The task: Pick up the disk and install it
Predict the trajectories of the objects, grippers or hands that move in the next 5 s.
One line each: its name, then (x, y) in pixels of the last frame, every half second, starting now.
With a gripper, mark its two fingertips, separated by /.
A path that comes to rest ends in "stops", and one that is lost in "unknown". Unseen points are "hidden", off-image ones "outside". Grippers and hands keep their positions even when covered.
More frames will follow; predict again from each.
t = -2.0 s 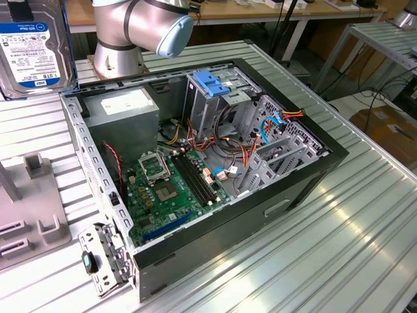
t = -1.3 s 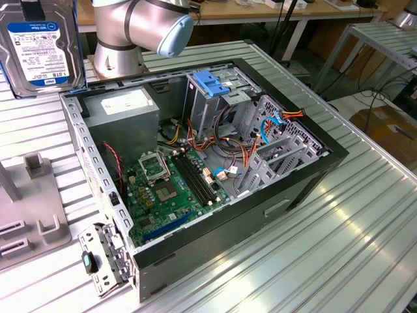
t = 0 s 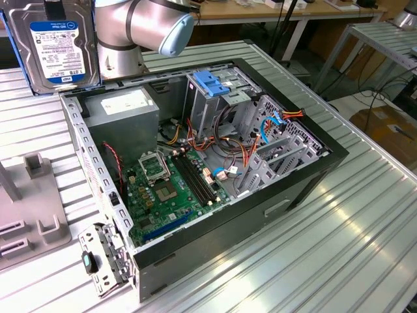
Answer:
hard disk in blue caddy: (57, 44) (65, 43) (72, 43) (79, 42) (89, 41) (97, 40) (102, 40) (107, 39) (111, 39) (114, 38) (117, 38)
gripper: (53, 8)/(56, 17) (62, 8)/(66, 16) (70, 7)/(74, 16) (77, 7)/(81, 16) (86, 7)/(90, 15) (95, 6)/(100, 15) (101, 6)/(106, 15) (108, 6)/(113, 14) (112, 6)/(117, 14) (115, 6)/(120, 14) (117, 6)/(123, 14)

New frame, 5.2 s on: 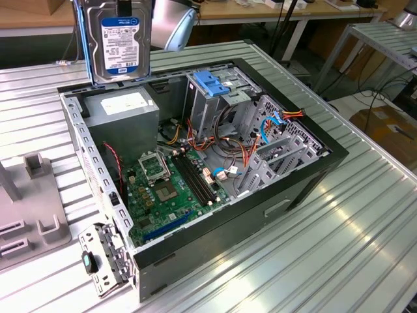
hard disk in blue caddy: (118, 38) (122, 37) (126, 38) (130, 39) (132, 39) (138, 39) (145, 38) (151, 38) (156, 37) (160, 37) (163, 37)
gripper: (118, 6)/(124, 14) (123, 6)/(128, 14) (127, 5)/(133, 13) (130, 7)/(136, 15) (132, 7)/(138, 15) (139, 7)/(145, 15) (147, 7)/(153, 15) (153, 7)/(159, 15) (157, 7)/(163, 14) (162, 7)/(168, 14) (166, 7)/(172, 14)

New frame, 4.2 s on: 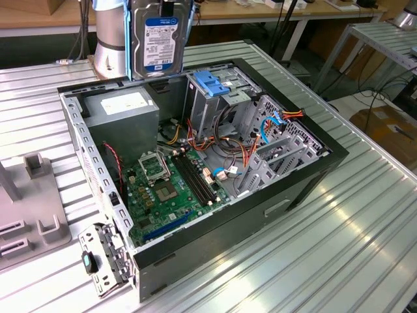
hard disk in blue caddy: (158, 37) (161, 37) (165, 36) (168, 36) (171, 36) (176, 36) (184, 35) (187, 34) stops
gripper: (159, 7)/(166, 14) (163, 7)/(170, 14) (167, 7)/(173, 14) (170, 7)/(176, 14) (174, 7)/(181, 14) (178, 6)/(185, 14) (188, 6)/(194, 13) (192, 6)/(198, 13) stops

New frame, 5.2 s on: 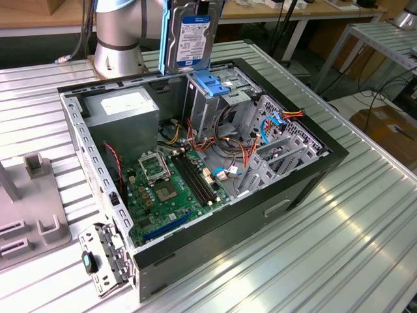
hard disk in blue caddy: (190, 34) (202, 33) (213, 32) (220, 31) (225, 31) (229, 31) (233, 30) (237, 30) (239, 30) (240, 30) (245, 33)
gripper: (195, 6)/(201, 13) (208, 6)/(215, 12) (217, 6)/(224, 12) (224, 5)/(231, 12) (230, 5)/(237, 12) (235, 5)/(242, 12) (239, 5)/(246, 12) (242, 5)/(249, 12) (246, 5)/(253, 11) (247, 5)/(254, 11) (250, 7)/(257, 13)

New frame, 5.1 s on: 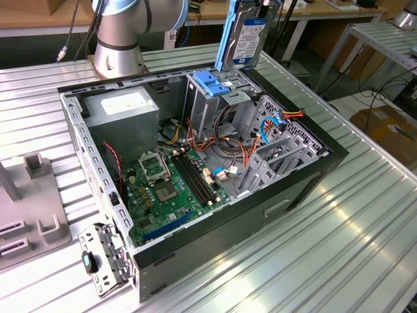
hard disk in blue caddy: (246, 34) (257, 44) (265, 51) (268, 53) (268, 51) (270, 48) (272, 47) (274, 49) (283, 57) (286, 60) (288, 60)
gripper: (252, 9)/(259, 15) (266, 20)/(274, 27) (273, 25)/(281, 32) (275, 27)/(283, 34) (276, 25)/(284, 32) (278, 20)/(286, 27) (278, 20)/(287, 27) (283, 23)/(292, 30) (293, 30)/(302, 38) (297, 33)/(306, 41) (298, 33)/(307, 41)

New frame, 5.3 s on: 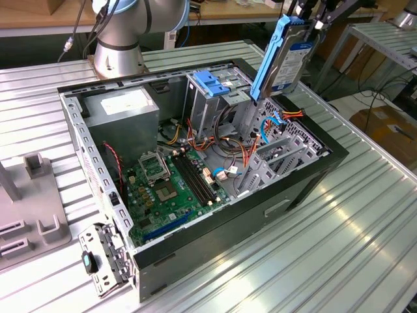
hard disk in blue caddy: (288, 59) (291, 52) (293, 47) (295, 43) (296, 43) (298, 44) (299, 44) (300, 44) (305, 48) (309, 59) (310, 68)
gripper: (298, 31)/(308, 39) (301, 24)/(311, 32) (304, 19)/(314, 27) (306, 14)/(316, 22) (307, 12)/(318, 19) (307, 11)/(318, 19) (308, 11)/(318, 19) (311, 14)/(322, 22) (318, 19)/(329, 28) (323, 30)/(335, 39) (324, 39)/(335, 49)

